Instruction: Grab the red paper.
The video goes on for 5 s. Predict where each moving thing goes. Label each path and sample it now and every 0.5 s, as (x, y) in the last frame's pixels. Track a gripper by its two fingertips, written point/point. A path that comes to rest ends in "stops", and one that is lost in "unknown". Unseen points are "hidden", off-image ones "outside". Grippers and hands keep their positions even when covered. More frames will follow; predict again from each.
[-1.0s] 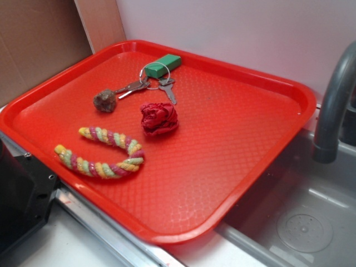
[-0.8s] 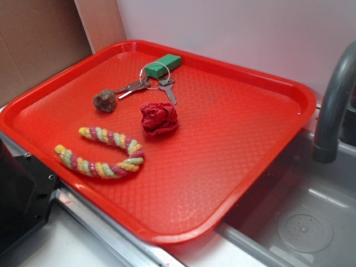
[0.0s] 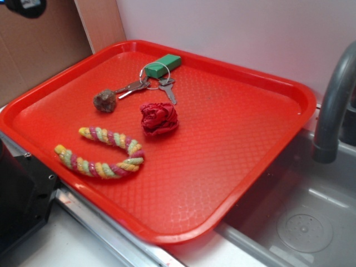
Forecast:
crumpled red paper: (159, 119) (159, 119) (159, 119) (161, 118) (171, 115) (177, 105) (176, 108) (180, 107) (197, 103) (193, 103) (189, 103)
robot's right gripper: outside/(31, 10) outside/(35, 11) (109, 60)/(127, 83) (150, 91)/(162, 116) (161, 127)/(170, 142) (150, 95)/(154, 102) (158, 52)/(167, 68) (173, 97)/(183, 114) (185, 112)/(196, 130) (182, 100)/(194, 120) (176, 59)/(189, 82)

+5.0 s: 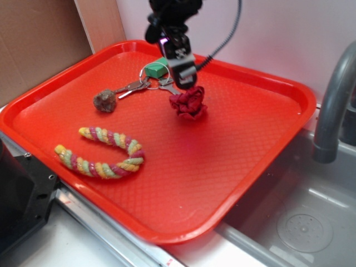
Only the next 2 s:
crumpled red paper: (189, 103) (189, 104) (187, 108) (180, 115) (173, 112)
robot's right gripper: (176, 59)/(189, 82) (192, 85)/(204, 107) (204, 106)/(215, 127) (198, 117)/(204, 131) (182, 86)/(188, 96)

